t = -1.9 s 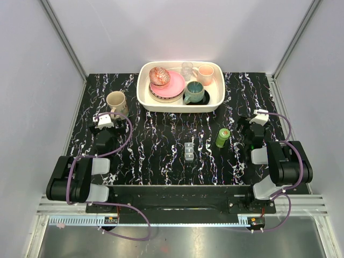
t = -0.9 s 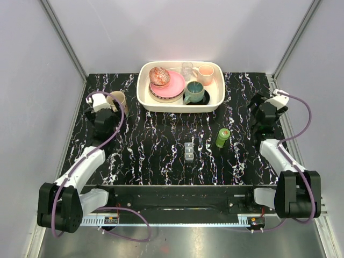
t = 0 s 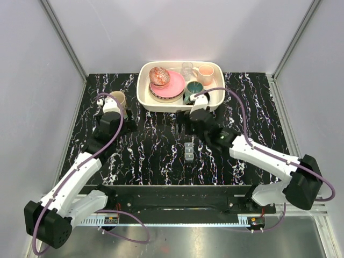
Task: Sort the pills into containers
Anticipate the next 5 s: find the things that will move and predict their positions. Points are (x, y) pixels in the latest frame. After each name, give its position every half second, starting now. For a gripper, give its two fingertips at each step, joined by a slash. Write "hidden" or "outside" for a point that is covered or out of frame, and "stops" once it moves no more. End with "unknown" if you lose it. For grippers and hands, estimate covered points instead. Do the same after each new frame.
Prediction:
clear pill organizer: (189, 151) (189, 151) (189, 151) (189, 151) (189, 151) (189, 151) (176, 146) stops
robot's left gripper: (114, 124)/(133, 120) (117, 128)/(135, 124) (117, 128)/(136, 124) (118, 129)/(137, 125) (119, 129)/(137, 125) (124, 130)/(142, 127) (146, 145)/(159, 141) (157, 144)/(168, 140) (165, 146)/(175, 143) (171, 148)/(177, 146) (174, 145)/(177, 145)
robot's right gripper: (175, 123)/(193, 120) (179, 150)/(196, 149) (181, 153)/(197, 154) (185, 154)/(200, 155) (187, 155)/(198, 156) (186, 157)/(194, 156) (176, 154)/(183, 151) (174, 156)/(181, 153) stops

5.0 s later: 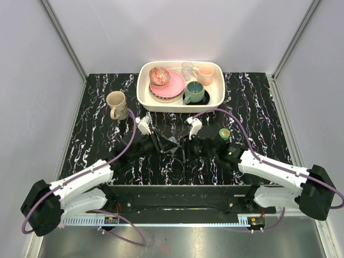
clear pill organizer: (175, 146) (176, 148) (176, 148) (176, 149) (175, 151) (176, 157) (177, 164) (178, 164) (181, 164) (185, 155) (186, 151)
robot's left gripper: (174, 145)/(177, 145) (175, 147)/(178, 146) (176, 145)/(178, 145) (175, 147)/(177, 146) (174, 147)/(176, 147) (173, 154)/(175, 153) (177, 161)/(181, 160) (176, 162)/(182, 160) (177, 164)/(180, 163) (187, 153)/(189, 152) (182, 151)/(188, 149)
robot's right gripper: (173, 155)/(179, 152) (174, 157)/(179, 154) (176, 155)/(182, 152) (184, 148)/(193, 145) (188, 148)/(197, 146) (194, 142)/(207, 139) (200, 139)/(216, 137) (206, 136)/(224, 136) stops

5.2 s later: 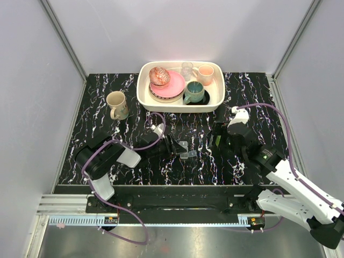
green pill bottle: (223, 138) (223, 138) (223, 138) (223, 138) (223, 138) (219, 137) (195, 137) (186, 142) (185, 142) (184, 142) (183, 140)
robot's left gripper: (181, 153)/(186, 150) (165, 155)/(176, 152) (155, 155)/(169, 152) (153, 156)/(168, 153) (153, 155)/(168, 152) (153, 154)/(167, 152) (162, 141)/(174, 152) (175, 140)/(187, 153) (181, 144)/(189, 153) (181, 147)/(188, 154) (179, 148)/(186, 155)
robot's right gripper: (208, 135)/(225, 135) (211, 131)/(230, 133) (216, 132)/(234, 135) (216, 132)/(232, 135) (218, 134)/(230, 136) (218, 135)/(228, 136) (196, 131)/(202, 132) (185, 140)/(191, 139) (183, 141)/(188, 140) (182, 141)/(187, 141) (182, 131)/(189, 132)

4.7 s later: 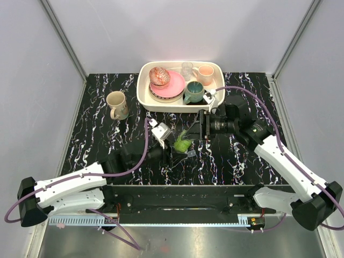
green pill bottle: (184, 141) (183, 140) (182, 139) (182, 140) (181, 139) (180, 140) (180, 141) (181, 146) (177, 146) (175, 139) (176, 139)
robot's left gripper: (180, 147)/(187, 154) (179, 149)/(186, 154) (178, 148)/(186, 153) (179, 148)/(186, 153) (178, 147)/(186, 151) (179, 147)/(186, 151) (183, 149)/(189, 155) (188, 155)/(192, 162) (179, 151)/(185, 157) (176, 146)/(184, 151) (177, 146)/(185, 150)
robot's right gripper: (182, 137)/(188, 137) (182, 126)/(190, 128) (180, 126)/(190, 129) (179, 131)/(187, 133) (177, 132)/(185, 134) (178, 132)/(184, 134) (177, 136)/(181, 133) (176, 143)/(178, 134) (177, 121)/(186, 118) (173, 126)/(186, 126) (171, 131)/(183, 130)

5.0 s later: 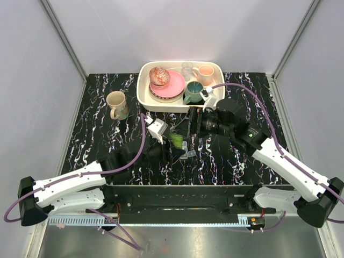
green pill bottle: (176, 139) (174, 142) (172, 144) (172, 146) (174, 153) (175, 159) (174, 156) (174, 150) (175, 146) stops
robot's left gripper: (177, 146)/(185, 150) (178, 146)/(186, 151) (173, 151)/(180, 156) (173, 152)/(179, 157) (179, 160)/(182, 167) (180, 168)/(181, 177) (179, 167)/(181, 175) (174, 156)/(180, 162) (174, 154)/(180, 160) (175, 154)/(182, 160) (176, 152)/(183, 158)
robot's right gripper: (172, 131)/(183, 130) (170, 133)/(179, 132) (169, 137)/(176, 136) (168, 139)/(173, 137) (171, 150)/(172, 143) (177, 160)/(174, 152) (174, 147)/(177, 137) (176, 130)/(186, 129) (173, 131)/(184, 132) (172, 133)/(182, 134) (172, 135)/(181, 135)

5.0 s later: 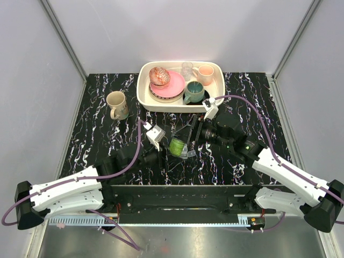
green pill bottle: (177, 146) (176, 145) (175, 145) (172, 150) (171, 155) (172, 156) (174, 157) (171, 148) stops
robot's left gripper: (176, 152)/(183, 158) (176, 152)/(183, 157) (175, 151)/(182, 157) (177, 157)/(180, 165) (174, 162)/(176, 171) (177, 163)/(178, 172) (175, 165)/(178, 173) (172, 154)/(178, 161) (171, 151)/(177, 157) (171, 150)/(177, 156) (171, 152)/(177, 159)
robot's right gripper: (172, 135)/(180, 135) (171, 137)/(179, 137) (171, 138)/(177, 137) (172, 146)/(173, 140) (174, 154)/(172, 145) (173, 154)/(171, 145) (173, 131)/(179, 122) (171, 127)/(181, 128) (168, 131)/(177, 133) (169, 134)/(175, 135) (168, 137)/(173, 136)

